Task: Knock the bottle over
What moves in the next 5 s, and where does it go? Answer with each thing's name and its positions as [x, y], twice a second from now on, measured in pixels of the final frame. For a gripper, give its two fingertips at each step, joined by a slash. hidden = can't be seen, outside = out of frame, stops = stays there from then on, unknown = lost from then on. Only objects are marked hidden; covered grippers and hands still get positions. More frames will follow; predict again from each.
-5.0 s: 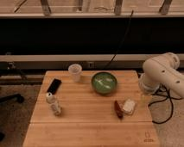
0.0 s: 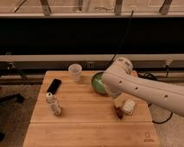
robot's right gripper: [117, 106]/[105, 87] [115, 105]/[102, 88] [113, 105]/[99, 88] [111, 104]/[97, 88] [110, 104]/[95, 88] [108, 103]/[93, 88] [106, 102]/[91, 87] [104, 102]/[89, 87] [102, 101]/[86, 87] [100, 101]/[84, 86] [97, 100]/[82, 86]

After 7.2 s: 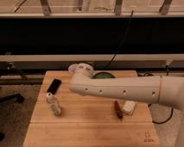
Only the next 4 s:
small white bottle: [54, 104] [54, 104] [54, 104] [54, 104] [53, 104] [51, 104] [48, 104] [42, 103] [37, 102]
robot's right gripper: [84, 95]/[79, 90] [79, 94]/[78, 93] [76, 96]/[75, 96] [72, 99]/[71, 98] [66, 102]/[65, 101] [62, 102]/[60, 102] [53, 103]/[52, 103] [44, 105]/[43, 105] [40, 105]/[38, 105]

